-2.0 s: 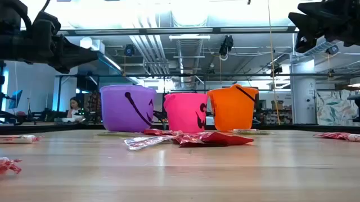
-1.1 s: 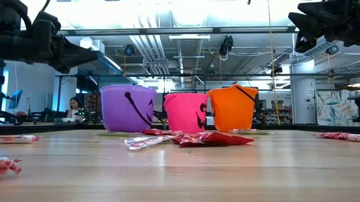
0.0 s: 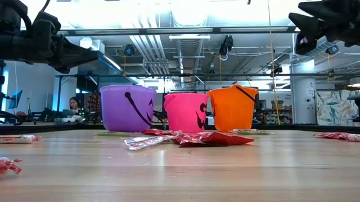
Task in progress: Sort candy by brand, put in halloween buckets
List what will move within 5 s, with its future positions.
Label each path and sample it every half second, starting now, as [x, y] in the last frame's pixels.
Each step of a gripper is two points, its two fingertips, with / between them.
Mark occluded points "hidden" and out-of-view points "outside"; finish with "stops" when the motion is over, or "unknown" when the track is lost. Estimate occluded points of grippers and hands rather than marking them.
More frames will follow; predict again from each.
robot's left gripper: [97, 57]/[96, 55] [97, 57]/[96, 55] [96, 40]/[95, 35] [94, 30]/[93, 24] [101, 8]/[99, 1] [125, 50]/[124, 44] [124, 107]/[123, 108] [129, 120]/[126, 122] [131, 127]/[125, 129] [127, 132]/[122, 135] [124, 137]/[122, 138]
robot's right gripper: [294, 14]/[287, 22] [271, 12]/[269, 21] [253, 25]/[256, 32] [247, 34]/[250, 39] [241, 40]/[244, 43] [254, 36]/[256, 38] [263, 34]/[264, 37] [258, 32]/[260, 35] stops

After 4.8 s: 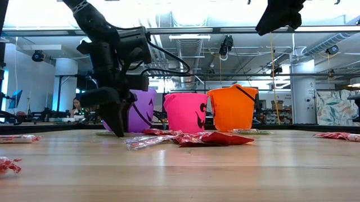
yellow-green wrapped candy stick: [117, 134] [112, 134] [118, 100] [123, 74] hidden hidden hidden hidden hidden hidden hidden
red candy packet: [226, 139] [226, 139] [226, 139] [226, 139] [226, 139] [226, 139] [226, 139] [226, 139] [227, 139] [231, 115] [224, 86]
robot's left gripper: [125, 136]/[121, 139] [124, 135]/[123, 135] [151, 51]/[151, 51] [137, 79]/[137, 79] [134, 86]/[135, 85] [139, 67]/[141, 64] [133, 13]/[134, 8] [114, 2]/outside outside [119, 6]/outside [122, 10]/[122, 2]
robot's right gripper: [256, 31]/[259, 35] [256, 31]/[259, 34] [256, 31]/[259, 34] [253, 28]/[255, 32] [253, 28]/[255, 32] [245, 32]/[247, 36] [231, 53]/[231, 57] [227, 96]/[226, 100] [233, 136]/[230, 136] [236, 142]/[235, 142] [227, 83]/[227, 83]

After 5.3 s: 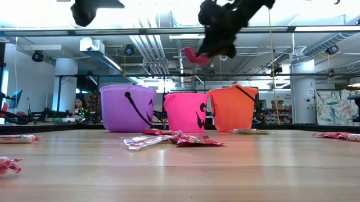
red candy packet: [195, 56] [184, 72] hidden hidden hidden hidden hidden hidden hidden hidden hidden
yellow-green wrapped candy stick: [255, 132] [255, 132] [255, 132] [255, 132] [255, 132] [254, 132] [247, 131] [236, 101] [207, 34] [186, 2] [176, 2]
robot's left gripper: [124, 5]/outside outside [117, 13]/[118, 6] [115, 20]/[116, 14] [116, 20]/[117, 15] [118, 20]/[119, 14] [119, 20]/[120, 14] [121, 16]/[122, 10] [150, 8]/[152, 2] outside outside
robot's right gripper: [197, 61]/[197, 61] [187, 75]/[188, 75] [193, 74]/[198, 76] [229, 35]/[232, 42] [262, 95]/[265, 96] [265, 125]/[269, 124] [265, 141]/[268, 139] [259, 118]/[259, 118] [213, 29]/[213, 29] outside outside

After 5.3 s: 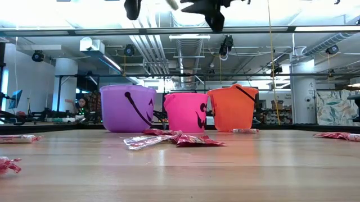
yellow-green wrapped candy stick: [170, 2] [133, 57] hidden hidden hidden hidden hidden hidden hidden hidden hidden
Smarties candy roll: [16, 139] [16, 139] [16, 139] [15, 139] [15, 139] [15, 139] [46, 100] [125, 0] hidden hidden hidden
robot's left gripper: outside [134, 57]/[134, 57] [134, 67]/[136, 67] [99, 44]/[97, 37] [34, 109]/[25, 107] [21, 146]/[12, 148] [58, 99]/[57, 99] outside outside outside outside
robot's right gripper: [182, 6]/[183, 12] [187, 21]/[192, 31] [193, 29]/[197, 39] [201, 38]/[205, 47] [201, 38]/[206, 47] [201, 38]/[206, 47] [198, 34]/[202, 44] outside outside outside outside

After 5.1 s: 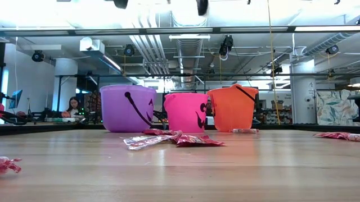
robot's left gripper: outside [149, 3]/outside outside [114, 42]/[117, 39] [109, 62]/[112, 62] [109, 73]/[111, 72] [116, 64]/[117, 60] [59, 45]/[54, 37] outside outside outside
robot's right gripper: outside [233, 74]/[237, 73] [216, 50]/[222, 57] [277, 62]/[285, 65] [269, 72]/[276, 73] [271, 83]/[277, 83] [272, 82]/[277, 83] [266, 77]/[269, 79] [244, 51]/[248, 55] [243, 48]/[249, 54] [244, 48]/[249, 54]

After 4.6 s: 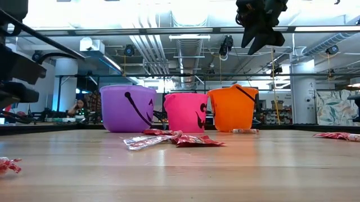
teal wrapped candy stick: hidden hidden hidden hidden [117, 37] [124, 60] [131, 81] hidden hidden hidden hidden
red candy packet: [196, 141] [196, 141] [196, 141] [196, 141] [196, 141] [196, 141] [196, 141] [196, 141] [196, 141] [193, 140] [188, 138]
robot's left gripper: outside outside outside outside [75, 42]/[75, 41] [132, 61]/[132, 61] [135, 79]/[136, 78] [132, 74]/[137, 70] [139, 52]/[143, 47] stops
robot's right gripper: [243, 48]/[249, 54] [244, 48]/[249, 54] [244, 47]/[250, 53] [244, 47]/[249, 53] [237, 44]/[242, 50] [223, 39]/[228, 46] [220, 44]/[227, 51] [226, 43]/[236, 53] [212, 89]/[217, 98] [208, 141]/[204, 144] [215, 172]/[215, 172]

